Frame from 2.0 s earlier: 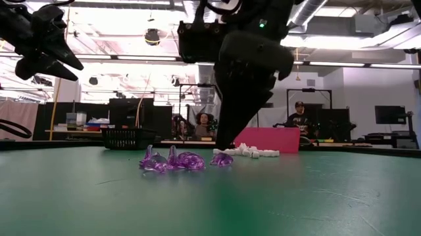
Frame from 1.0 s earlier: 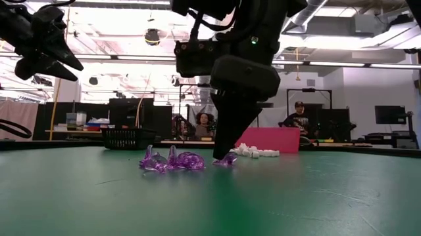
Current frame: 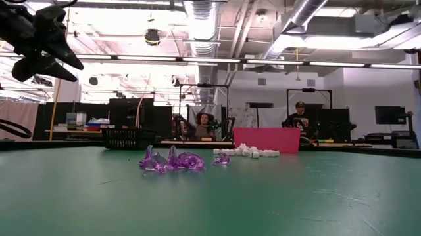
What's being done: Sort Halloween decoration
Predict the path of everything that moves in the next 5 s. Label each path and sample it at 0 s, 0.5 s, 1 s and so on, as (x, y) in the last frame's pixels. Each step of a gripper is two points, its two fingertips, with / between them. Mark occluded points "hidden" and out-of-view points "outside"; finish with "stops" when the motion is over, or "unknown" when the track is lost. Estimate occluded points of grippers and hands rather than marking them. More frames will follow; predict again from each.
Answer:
robot's left gripper: (77, 80)/(83, 69) (77, 79)/(85, 69) (77, 80)/(84, 69) (77, 80)/(84, 69) (75, 81)/(82, 71) (71, 85)/(78, 74) (66, 89)/(74, 79) stops
robot's right gripper: outside outside outside outside outside (401, 22)/(405, 44) (253, 57)/(259, 69) (231, 128)/(239, 134) (226, 136)/(234, 139) (222, 143)/(232, 147) (219, 140)/(228, 143)

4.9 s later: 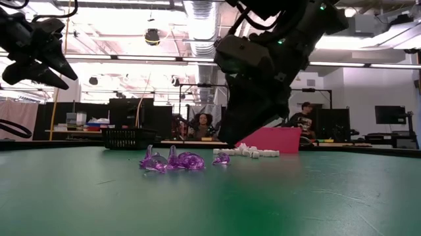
purple spider ring: (222, 159) (222, 159) (222, 159) (222, 159) (222, 159) (222, 159) (222, 159) (222, 159) (213, 159) (203, 159) (198, 160)
robot's right gripper: (219, 140)/(228, 144) (218, 138)/(227, 141) (217, 136)/(226, 138) (219, 137)/(228, 139) (218, 147)/(227, 148) (229, 153)/(237, 153) (231, 155)/(238, 154) (229, 162)/(237, 160) (206, 136)/(215, 138) (210, 167)/(219, 165) (217, 167)/(218, 167)

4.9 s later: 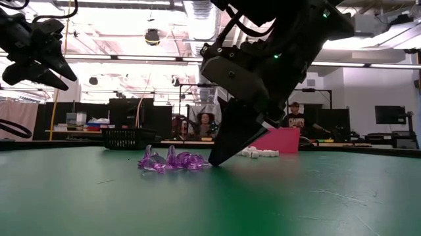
purple spider ring: (191, 162) (191, 162) (191, 162) (191, 162) (191, 162) (191, 162) (191, 162) (194, 154) (212, 123) hidden hidden
robot's right gripper: (217, 167)/(217, 167) (228, 124)/(229, 124) (205, 89)/(211, 95) (192, 127)/(205, 134) (184, 136)/(194, 140) (186, 150)/(193, 151) (193, 166)/(197, 166) (199, 168)/(199, 168) (240, 107)/(240, 107) outside outside

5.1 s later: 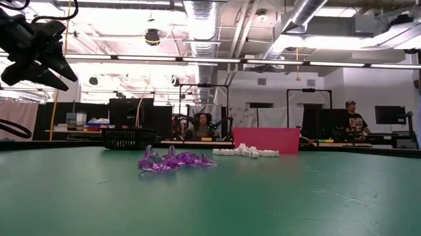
robot's left gripper: (68, 89)/(76, 81) (68, 89)/(76, 81) (67, 89)/(75, 81) (76, 82)/(82, 72) stops
robot's right gripper: outside outside outside (261, 58)/(262, 68) (200, 133)/(212, 139) (201, 152)/(213, 155) (200, 151)/(211, 154) (205, 155)/(216, 157) (205, 155)/(216, 158) (214, 160)/(225, 162) (186, 131)/(198, 136)

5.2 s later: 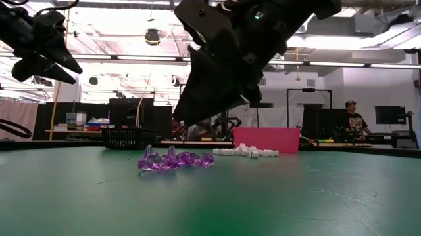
purple spider ring: (193, 159) (193, 159) (193, 159) (193, 159) (196, 160) (202, 157) (224, 137) hidden hidden hidden hidden
robot's right gripper: (176, 120)/(188, 125) (174, 138)/(187, 140) (184, 145)/(196, 146) (189, 150)/(200, 149) (188, 162)/(194, 161) (195, 162)/(195, 162) (208, 132)/(208, 132) outside outside outside outside

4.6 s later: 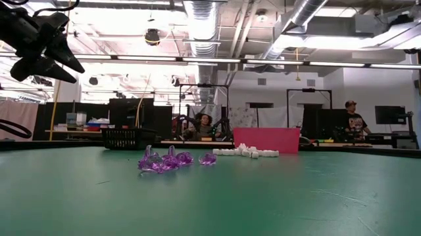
purple spider ring: (208, 159) (208, 159) (208, 159) (208, 159) hidden hidden (222, 157) (301, 103) hidden hidden hidden
robot's right gripper: outside (371, 28)/(369, 45) (222, 90)/(227, 95) (199, 141)/(207, 141) (201, 155)/(208, 154) (208, 168)/(212, 168) (214, 165)/(214, 165) (279, 106)/(279, 106) outside outside outside

